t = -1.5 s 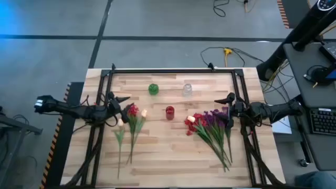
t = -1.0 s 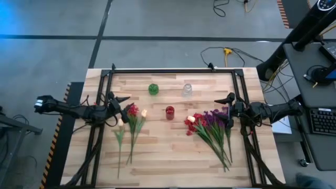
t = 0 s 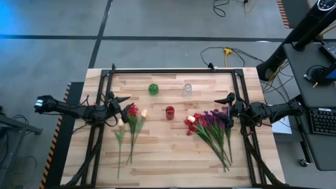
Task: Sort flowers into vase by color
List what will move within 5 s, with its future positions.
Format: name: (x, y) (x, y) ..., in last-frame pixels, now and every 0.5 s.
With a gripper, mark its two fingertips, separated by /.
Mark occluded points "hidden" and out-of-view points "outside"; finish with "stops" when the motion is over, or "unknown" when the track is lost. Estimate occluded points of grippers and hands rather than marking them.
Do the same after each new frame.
robot's left gripper: (131, 98)/(134, 103) (131, 98)/(134, 103) (131, 98)/(134, 103) (131, 98)/(134, 100) (131, 96)/(132, 98) (131, 96)/(133, 99) (134, 109)/(136, 111) (134, 122)/(137, 124) (137, 128)/(141, 131) (137, 131)/(143, 136) (137, 129)/(142, 133)

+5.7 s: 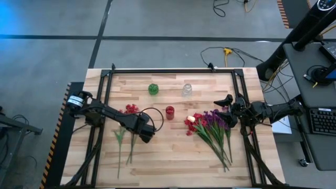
cream tulip: (138, 132) (138, 132) (136, 132) (138, 130) (139, 116) (159, 108) (159, 94) (163, 88) (165, 88) stops
robot's left gripper: (137, 127)/(142, 132) (138, 128)/(141, 130) (139, 128)/(139, 128) (141, 126)/(141, 127) (142, 113)/(142, 113) (162, 108)/(162, 108) (163, 99)/(163, 99) (166, 91)/(167, 91) (167, 92)/(167, 92) stops

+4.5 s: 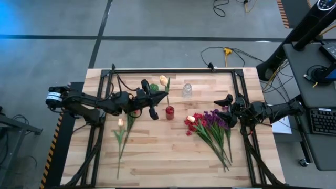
cream tulip: (166, 89) (167, 89) (167, 90) (171, 96) (176, 104) stops
robot's left gripper: (167, 92)/(168, 92) (169, 93)/(169, 93) (169, 92)/(169, 93) (168, 91)/(170, 95) (166, 90)/(169, 98) (155, 102)/(156, 110) (148, 108)/(151, 115) (147, 108)/(149, 115) (146, 105)/(149, 112) stops
robot's right gripper: (213, 113)/(213, 104) (213, 114)/(213, 104) (213, 114)/(213, 104) (213, 114)/(213, 104) (213, 114)/(213, 104) (211, 115)/(211, 107) (207, 115)/(211, 107) (206, 127)/(212, 121) (212, 135)/(218, 128) stops

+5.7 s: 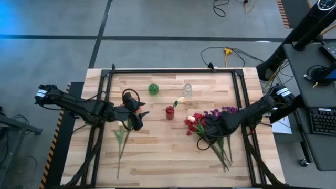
purple flower bunch: (216, 131) (216, 131) (216, 131) (217, 131) (217, 129) (216, 125) (214, 120) (212, 121) (210, 123) stops
robot's right gripper: (211, 132)/(217, 123) (210, 132)/(216, 125) (211, 129)/(214, 126) (212, 128)/(213, 127) (213, 126)/(213, 126) (212, 121)/(213, 121) (211, 116)/(211, 116) (211, 118)/(211, 117) (211, 117)/(215, 114) (220, 144)/(224, 140) (218, 146)/(223, 142)

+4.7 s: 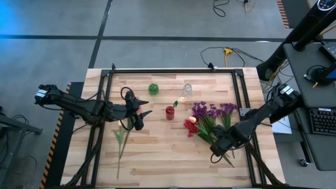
purple flower bunch: (209, 124) (209, 124) (209, 123) (208, 123) (206, 123) (207, 123) (207, 123) (206, 123) (205, 121) (202, 117) (200, 115)
robot's right gripper: (219, 146)/(222, 143) (218, 144)/(222, 141) (217, 143)/(220, 140) (219, 141)/(220, 141) (219, 142)/(221, 140) (220, 142)/(223, 140) (220, 140)/(223, 138) (220, 139)/(223, 137) (222, 136)/(222, 136) (219, 131)/(219, 131) (220, 130)/(220, 130)

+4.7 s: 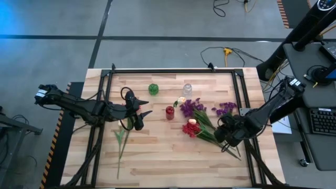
purple flower bunch: (200, 115) (200, 115) (200, 115) (200, 115) (199, 116) (200, 112) (204, 105) (213, 100) (224, 99) (225, 103) (220, 111)
robot's left gripper: (149, 103)/(152, 111) (149, 103)/(152, 111) (149, 103)/(152, 111) (149, 103)/(152, 111) (149, 103)/(152, 111) (149, 103)/(152, 111) (149, 103)/(152, 111) (149, 103)/(152, 111) (162, 117)/(161, 126) (181, 123)/(181, 133) (200, 127)/(201, 138)
robot's right gripper: (218, 128)/(218, 128) (221, 131)/(221, 130) (220, 133)/(221, 129) (217, 131)/(218, 128) (216, 131)/(216, 131) (220, 127)/(220, 127) (217, 125)/(217, 125) (214, 123)/(214, 123) (215, 116)/(215, 116) (214, 118)/(214, 118) (210, 124)/(210, 124)

